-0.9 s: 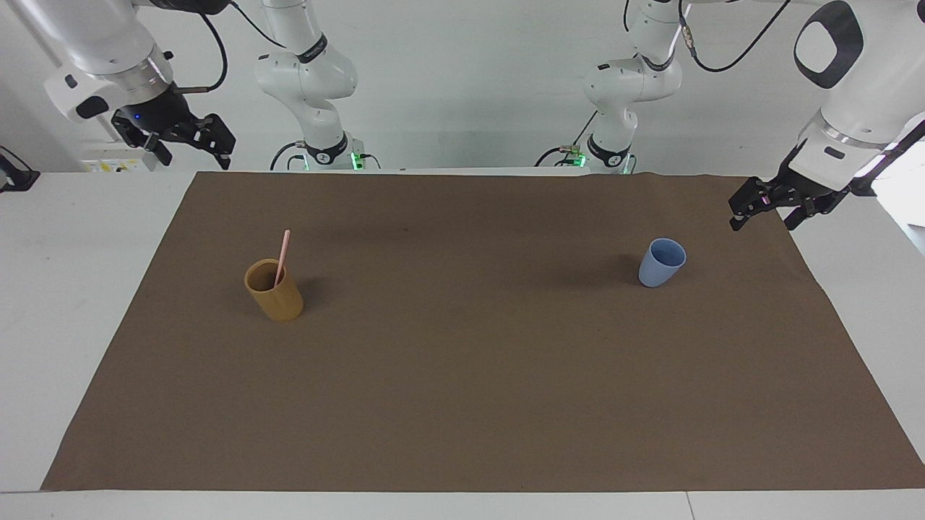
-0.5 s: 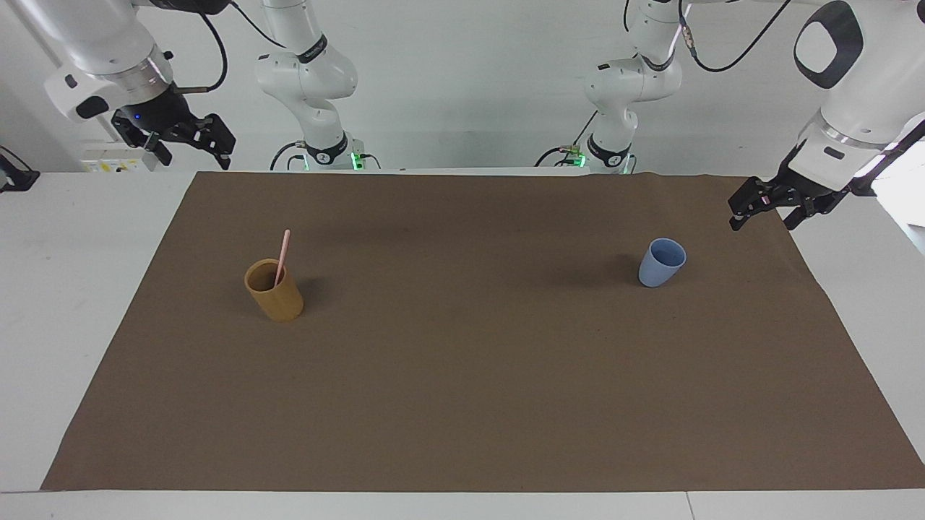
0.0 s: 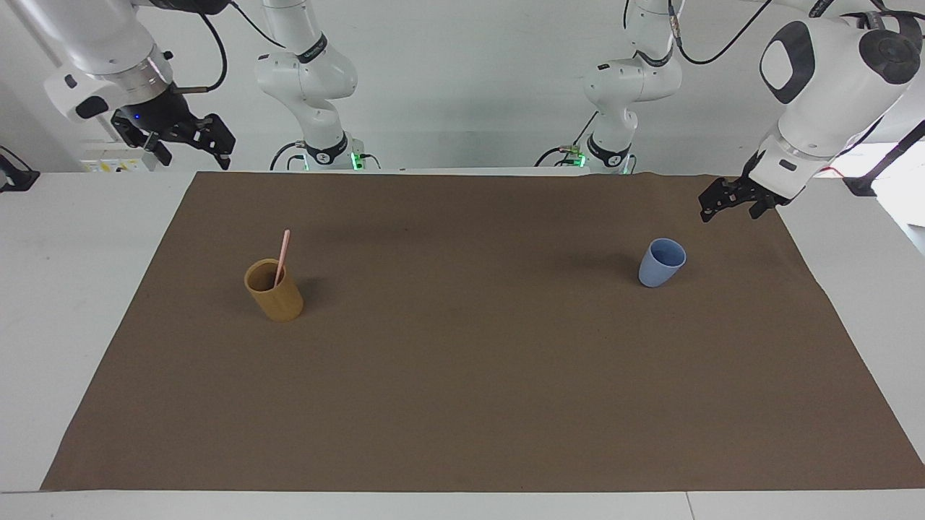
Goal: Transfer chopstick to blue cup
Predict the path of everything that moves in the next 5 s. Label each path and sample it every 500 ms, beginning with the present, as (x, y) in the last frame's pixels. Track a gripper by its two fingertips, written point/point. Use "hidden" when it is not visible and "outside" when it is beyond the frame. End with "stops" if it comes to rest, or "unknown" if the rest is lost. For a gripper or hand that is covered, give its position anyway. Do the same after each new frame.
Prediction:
blue cup: (662, 263) (662, 263) (662, 263) (662, 263) (660, 259) (608, 251) (519, 246) (476, 249) stops
tan wooden cup: (273, 290) (273, 290) (273, 290) (273, 290) (273, 290) (273, 290) (273, 290) (273, 290) (273, 290) (275, 291) (301, 299)
robot's left gripper: (709, 218)/(755, 214) (701, 221)/(747, 219) (676, 243)/(715, 238) (667, 246)/(701, 241) (677, 246)/(682, 245) (644, 242)/(646, 241) (527, 226)/(529, 226) (490, 239)/(492, 238) (480, 241)/(491, 237) (473, 241)/(505, 230) (557, 228)/(594, 213)
robot's right gripper: (170, 161)/(225, 165) (170, 161)/(225, 165) (170, 161)/(225, 165) (169, 163)/(223, 168) (185, 182)/(238, 183) (211, 226)/(260, 227) (242, 257)/(284, 262) (263, 252)/(300, 260) (270, 242)/(295, 248) (283, 243)/(294, 246) (272, 224)/(276, 225)

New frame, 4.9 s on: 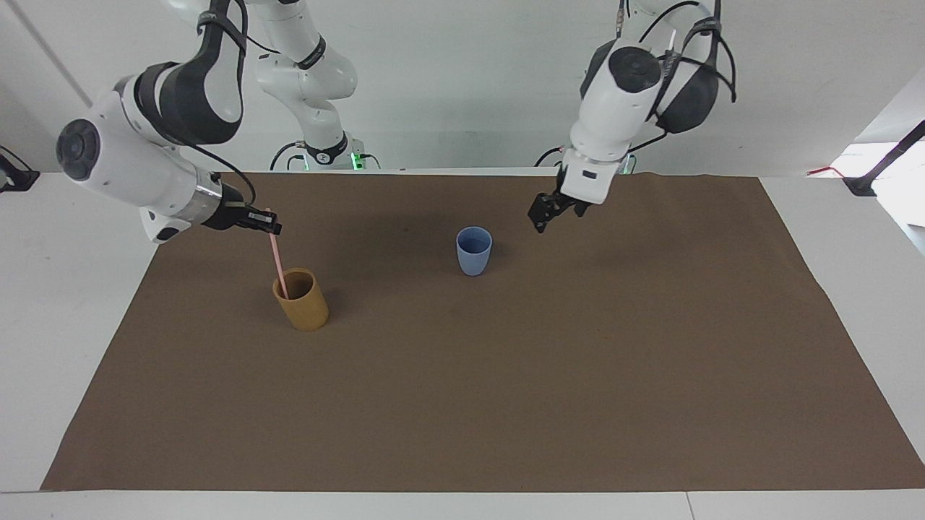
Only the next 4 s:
pink chopstick: (279, 260) (357, 245) (441, 235) (485, 210) (487, 204) (490, 225) stops
robot's left gripper: (540, 229)/(576, 214) (696, 228)/(740, 221) (726, 221)/(778, 217) (739, 222)/(788, 218) stops
robot's right gripper: (276, 230)/(279, 231) (312, 188)/(316, 189) (480, 189)/(483, 191) (506, 172)/(509, 174) (502, 176)/(504, 178) (477, 181)/(493, 196) (267, 215)/(302, 229) (151, 163)/(205, 170) (171, 172)/(227, 177)

